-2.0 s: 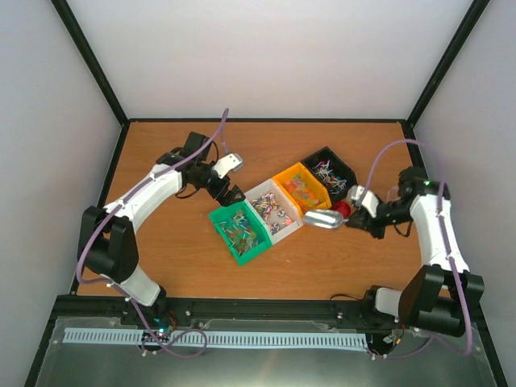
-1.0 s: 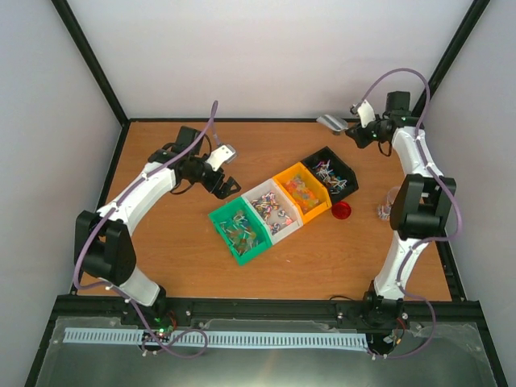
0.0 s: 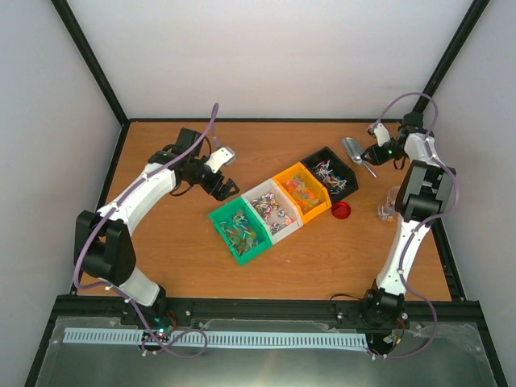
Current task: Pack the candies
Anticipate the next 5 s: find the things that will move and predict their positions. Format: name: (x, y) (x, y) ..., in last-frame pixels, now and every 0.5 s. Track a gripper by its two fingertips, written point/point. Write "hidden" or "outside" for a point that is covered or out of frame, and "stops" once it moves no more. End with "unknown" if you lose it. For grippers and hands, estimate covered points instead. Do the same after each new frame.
clear candy jar: (393, 203) (393, 203) (393, 203) (393, 203) (393, 203) (374, 202) (325, 228) (287, 249) (278, 252) stops
robot's left gripper: (220, 174)/(238, 191) (220, 174)/(237, 191) (220, 172)/(238, 189) (221, 174)/(238, 190) (220, 173)/(238, 189) (220, 173)/(238, 189) (220, 173)/(238, 189) (218, 173)/(237, 189) (218, 171)/(237, 187) (218, 171)/(237, 187) (213, 163)/(233, 181)
robot's right gripper: (361, 158)/(368, 154) (375, 160)/(395, 149) (385, 189)/(407, 181) (384, 197)/(405, 188) (387, 197)/(403, 190) (372, 196)/(383, 186) (326, 224)/(328, 209) (287, 249)/(284, 232) (275, 261)/(270, 232) (280, 229)/(281, 198) (345, 207)/(356, 195)

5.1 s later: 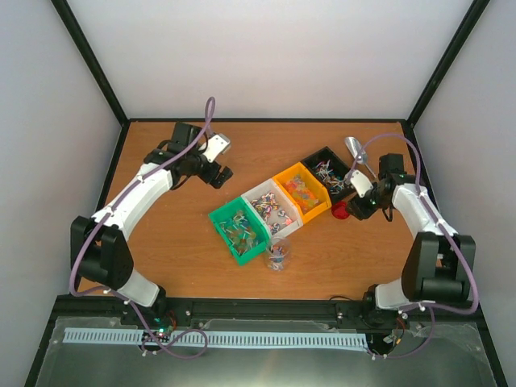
red jar lid: (341, 210) (341, 210) (339, 198) (337, 185) (304, 152) (282, 133) (275, 129) (274, 127) (274, 123) (275, 116) (273, 116)
robot's left gripper: (210, 156)/(231, 174) (209, 148)/(232, 165) (217, 149)/(238, 167) (232, 160)/(245, 180) (249, 141)/(256, 153) (252, 122)/(258, 130) (263, 124)/(273, 135) (260, 125)/(265, 152) (260, 94)/(263, 124) (271, 101)/(274, 127) (276, 109)/(279, 132)
robot's right gripper: (347, 211)/(358, 201) (347, 213)/(356, 207) (348, 208)/(351, 206) (345, 192)/(346, 192) (315, 129)/(315, 129) (288, 116)/(288, 116) (282, 121)/(283, 120) (270, 130)/(270, 130) (279, 117)/(279, 117) (272, 119)/(272, 119) (270, 121)/(270, 121)

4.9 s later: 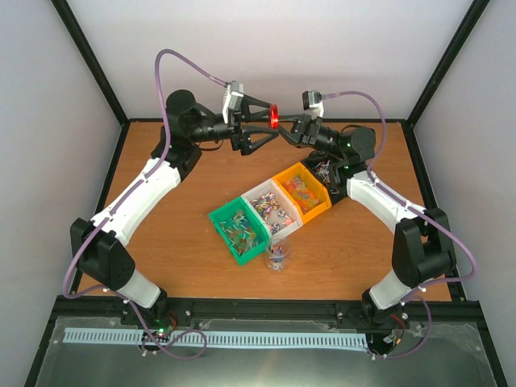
clear candy jar: (277, 253) (277, 253) (277, 253) (277, 253) (277, 253) (277, 253) (277, 253) (277, 253) (272, 254) (260, 254) (254, 254)
red jar lid: (273, 116) (273, 114) (273, 114) (273, 118) (259, 161) (265, 207) (266, 221) (264, 224) (257, 233) (247, 240) (245, 242)
green candy bin: (239, 231) (239, 231) (239, 231) (239, 231) (239, 231) (239, 231) (239, 231) (239, 231) (238, 230) (235, 225) (233, 222)
robot's left gripper: (275, 108)/(279, 133) (276, 106)/(279, 130) (277, 110)/(279, 128) (277, 113)/(278, 129) (260, 155)/(265, 172) (265, 204)/(266, 222) (266, 217)/(267, 236) (265, 219)/(265, 237) (258, 227)/(258, 245) (246, 234)/(245, 253) (245, 235)/(244, 255)
robot's right gripper: (270, 121)/(270, 121) (270, 121)/(270, 121) (270, 120)/(270, 121) (277, 117)/(271, 121) (300, 139)/(309, 129) (302, 234)/(303, 207) (296, 258)/(292, 227) (290, 260)/(286, 230) (278, 262)/(274, 240) (263, 262)/(259, 240) (259, 264)/(254, 239)

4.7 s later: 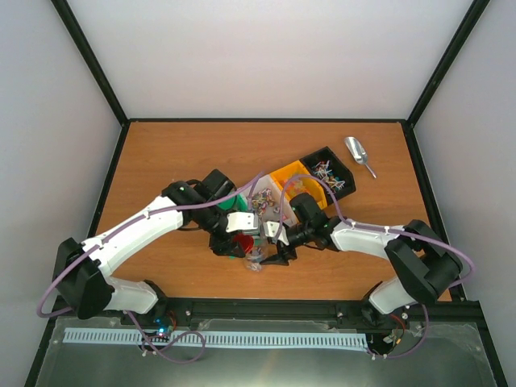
robot's left gripper: (245, 237)/(244, 256) (246, 232)/(245, 252) (249, 235)/(249, 254) (253, 235)/(252, 255) (253, 235)/(253, 255) (254, 235)/(254, 256) (256, 235)/(257, 261) (261, 226)/(262, 255) (251, 220)/(252, 235) (254, 240)/(254, 250) (253, 238)/(253, 248)

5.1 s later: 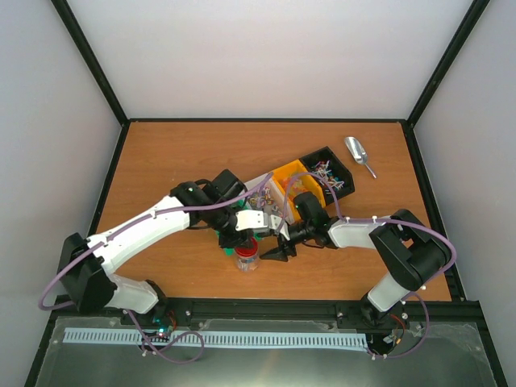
robot's left gripper: (252, 237)/(252, 248) (244, 244)/(243, 252) (247, 241)/(247, 249) (251, 242)/(250, 249) (245, 228)/(248, 253) (243, 234)/(246, 259) stops
robot's right gripper: (260, 257)/(258, 236) (260, 257)/(257, 234) (260, 258)/(257, 234) (260, 258)/(257, 235) (259, 262)/(255, 235) (251, 265)/(248, 239) (250, 265)/(247, 242) (250, 265)/(247, 244) (250, 267)/(247, 238) (247, 269)/(247, 239) (242, 270)/(241, 245)

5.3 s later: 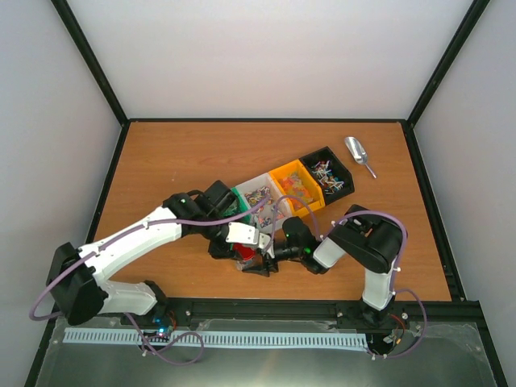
red jar lid: (244, 249) (243, 248) (243, 244) (243, 244) (243, 244) (243, 243) (243, 244) (242, 247) (241, 244) (241, 240) (242, 239)
robot's left gripper: (244, 238)/(241, 259) (238, 227)/(238, 260) (235, 230)/(242, 257) (237, 231)/(244, 259) (234, 235)/(240, 263) (238, 233)/(245, 261) (240, 235)/(244, 256) (245, 237)/(237, 261) (237, 230)/(239, 262) stops
robot's right gripper: (242, 270)/(241, 248) (242, 268)/(241, 246) (241, 264)/(241, 243) (241, 264)/(242, 242) (241, 263)/(242, 242) (240, 263)/(241, 241) (240, 264)/(241, 243) (241, 268)/(240, 247) (240, 265)/(241, 244) (238, 261)/(240, 240) (237, 261)/(239, 240)

